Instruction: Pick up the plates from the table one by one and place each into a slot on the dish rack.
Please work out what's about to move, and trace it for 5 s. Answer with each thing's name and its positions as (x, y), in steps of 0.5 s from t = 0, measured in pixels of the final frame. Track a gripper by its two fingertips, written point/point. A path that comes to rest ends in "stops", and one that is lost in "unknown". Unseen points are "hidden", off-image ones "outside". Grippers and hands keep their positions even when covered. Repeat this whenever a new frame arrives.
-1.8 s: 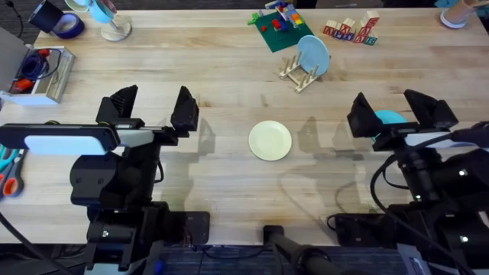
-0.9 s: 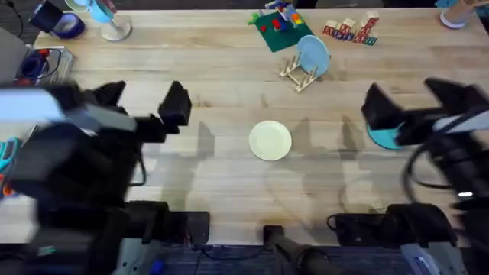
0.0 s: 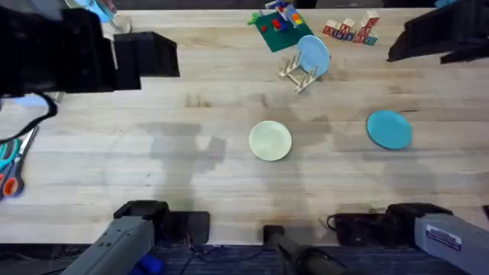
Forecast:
robot's left gripper: (108, 69)/(165, 65) (151, 79)/(197, 71) (192, 86)/(197, 84) (214, 88)/(214, 88) (240, 109)/(240, 109) (245, 122)/(245, 122) (254, 126)/(254, 126) (254, 124)/(254, 124) (256, 129)/(256, 129) stops
robot's right gripper: (396, 55)/(445, 57) (393, 56)/(440, 63) (387, 57)/(433, 64) (383, 57)/(428, 64) (383, 57)/(428, 65) (383, 53)/(428, 60) (383, 52)/(428, 59) (383, 51)/(428, 58) (383, 51)/(428, 58) (383, 48)/(428, 56) (383, 46)/(428, 53)

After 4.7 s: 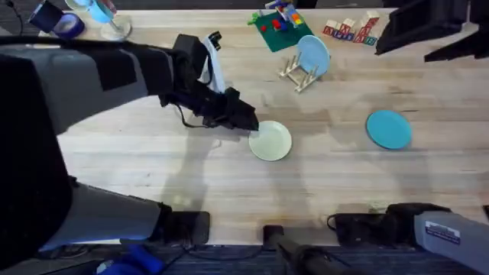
cream plate: (270, 141) (272, 139) (274, 138) (275, 137) (275, 137) (275, 137) (275, 137) (273, 135) (272, 134) (276, 57) (311, 20)
robot's left gripper: (256, 126)/(256, 126) (256, 134)/(256, 134) (258, 135)/(258, 135) (258, 135)/(258, 135) (258, 135)/(258, 135) (258, 135)/(258, 135) (258, 135)/(258, 135) (258, 135)/(258, 135) (245, 95)/(245, 95) (218, 42)/(219, 41) (198, 47)/(236, 40)
robot's right gripper: (383, 48)/(428, 56) (383, 44)/(428, 51) (378, 58)/(422, 67) (321, 111)/(345, 127) (284, 128)/(306, 138) (274, 123)/(299, 133) (274, 124)/(290, 133) (281, 132)/(281, 132) (280, 129)/(280, 129) (287, 53)/(287, 53) (324, 11)/(325, 11)

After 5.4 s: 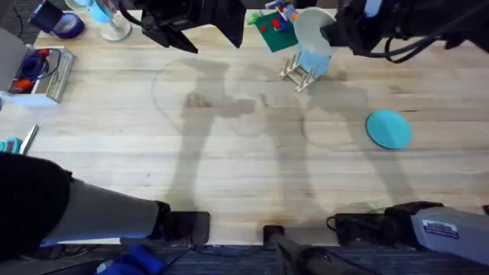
cream plate: (316, 31) (312, 49) (310, 51) (313, 34) (319, 24) (318, 40) (314, 42) (311, 49) (308, 56) stops
robot's right gripper: (324, 27)/(325, 27) (317, 48)/(317, 48) (316, 46)/(316, 46) (323, 22)/(323, 22) (328, 21)/(328, 21) (324, 36)/(324, 35) (321, 37)/(321, 37) (315, 46)/(315, 46) (312, 53)/(313, 53) (312, 49)/(317, 46) (326, 18)/(337, 10)

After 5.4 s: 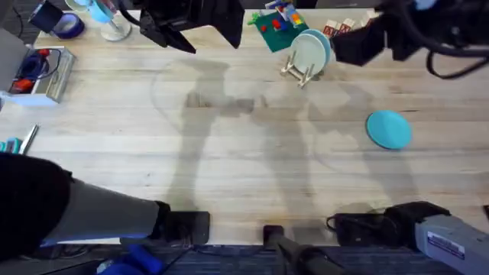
robot's left gripper: (196, 48)/(234, 40) (197, 46)/(236, 40) (286, 22)/(329, 33) (353, 61)/(396, 73) (393, 91)/(440, 96) (441, 91)/(441, 91) (443, 108)/(443, 108) (427, 109)/(427, 109) (407, 110)/(407, 110) (398, 115)/(398, 115) (391, 117)/(391, 117)
robot's right gripper: (335, 37)/(376, 9) (396, 56)/(455, 51) (445, 86)/outside outside outside outside outside outside outside outside outside

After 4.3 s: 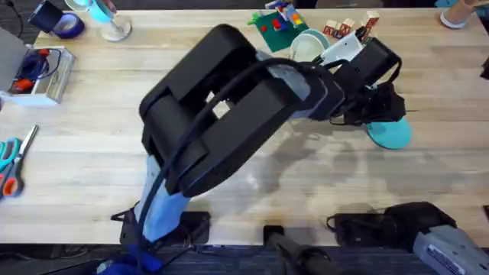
robot's left gripper: (396, 117)/(396, 117) (396, 114)/(396, 114) (386, 119)/(386, 119) (380, 122)/(380, 122) (374, 127)/(374, 127) (371, 128)/(371, 128) (371, 127)/(371, 127) (371, 127)/(371, 127) (374, 123)/(374, 123) (373, 120)/(373, 120) (406, 87)/(406, 87)
robot's right gripper: outside outside outside outside outside outside outside (468, 78)/outside (453, 75)/outside (453, 71)/outside (460, 71)/outside

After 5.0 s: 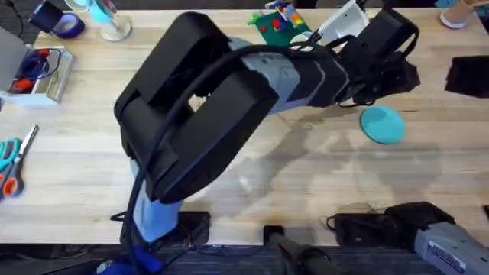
robot's left gripper: (406, 87)/(406, 87) (396, 108)/(396, 108) (385, 112)/(385, 112) (380, 116)/(380, 116) (378, 121)/(378, 121) (372, 126)/(372, 126) stops
robot's right gripper: (460, 71)/outside (461, 72)/outside (454, 72)/outside (454, 73)/outside (454, 73)/outside (454, 73)/outside (454, 78)/outside (420, 102)/(487, 99) (421, 88)/(481, 89) (428, 83)/(483, 82) (409, 100)/(445, 103)

